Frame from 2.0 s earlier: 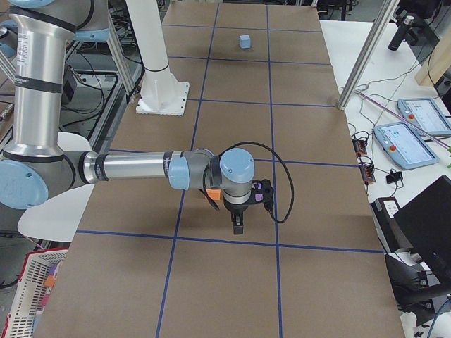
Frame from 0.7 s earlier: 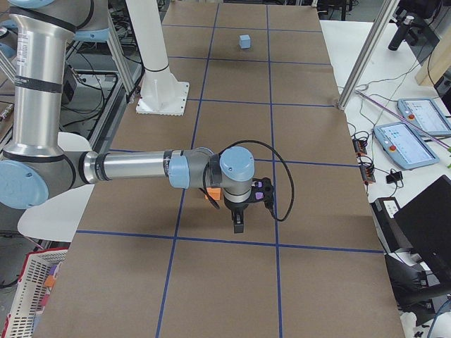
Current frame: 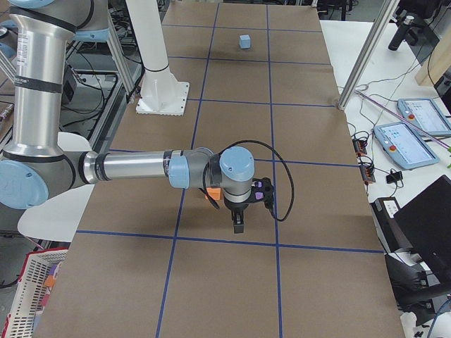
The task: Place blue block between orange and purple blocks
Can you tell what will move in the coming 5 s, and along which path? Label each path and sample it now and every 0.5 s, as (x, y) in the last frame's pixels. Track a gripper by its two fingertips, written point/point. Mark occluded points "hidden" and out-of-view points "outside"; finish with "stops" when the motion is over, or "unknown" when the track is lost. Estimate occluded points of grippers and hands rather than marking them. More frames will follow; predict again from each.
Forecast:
light blue block: (245, 42) (245, 42) (245, 42) (245, 42) (245, 42) (247, 43) (250, 53) (249, 72) (246, 89) (245, 98) (245, 99)
robot's left gripper: (254, 2)/(251, 6) (248, 21)/(247, 25) (244, 36)/(245, 41) (243, 39)/(244, 45) (243, 42)/(244, 48) (245, 44)/(245, 47) (251, 52)/(251, 56) (248, 72)/(247, 76) (245, 93)/(244, 99) (246, 96)/(245, 104) (256, 81)/(255, 89)
robot's right gripper: (236, 203)/(238, 228) (237, 202)/(240, 227) (238, 202)/(241, 226) (238, 202)/(241, 226) (238, 202)/(241, 226) (237, 202)/(241, 226) (237, 202)/(241, 226) (237, 202)/(241, 226) (238, 201)/(241, 225) (240, 197)/(245, 221) (252, 166)/(261, 189)

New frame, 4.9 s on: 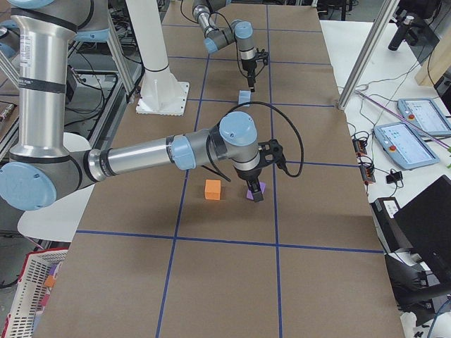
light blue block: (245, 99) (245, 99) (245, 99) (245, 99) (245, 99) (245, 99) (245, 99) (246, 99) (248, 99) (250, 111) (252, 130)
robot's left gripper: (253, 86)/(251, 94) (264, 63)/(262, 71) (265, 49)/(265, 58) (260, 41)/(260, 49) (260, 11)/(257, 18) outside outside outside outside outside outside
robot's right gripper: (249, 175)/(257, 198) (261, 130)/(269, 151) (262, 94)/(268, 111) (253, 81)/(256, 95) (251, 79)/(253, 90) (249, 84)/(250, 94) (245, 91)/(246, 101) (244, 95)/(244, 104) (245, 96)/(245, 104) (254, 100)/(255, 108) (257, 126)/(259, 135)

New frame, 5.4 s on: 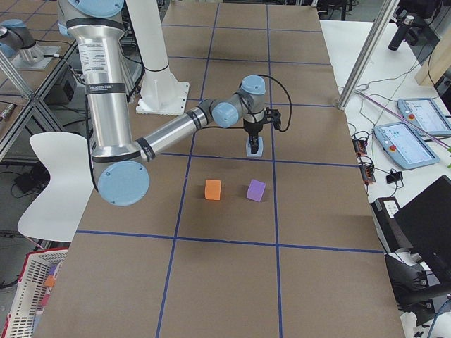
light blue block: (254, 146) (245, 178) (238, 184) (235, 186) (235, 186) (235, 186) hidden hidden hidden hidden (235, 186)
robot's right gripper: (248, 154)/(248, 164) (243, 173)/(242, 184) (237, 179)/(235, 190) (233, 179)/(234, 194) (238, 185)/(240, 203) (250, 184)/(253, 204) (250, 193)/(253, 215) (232, 214)/(233, 239) (223, 219)/(224, 244) stops

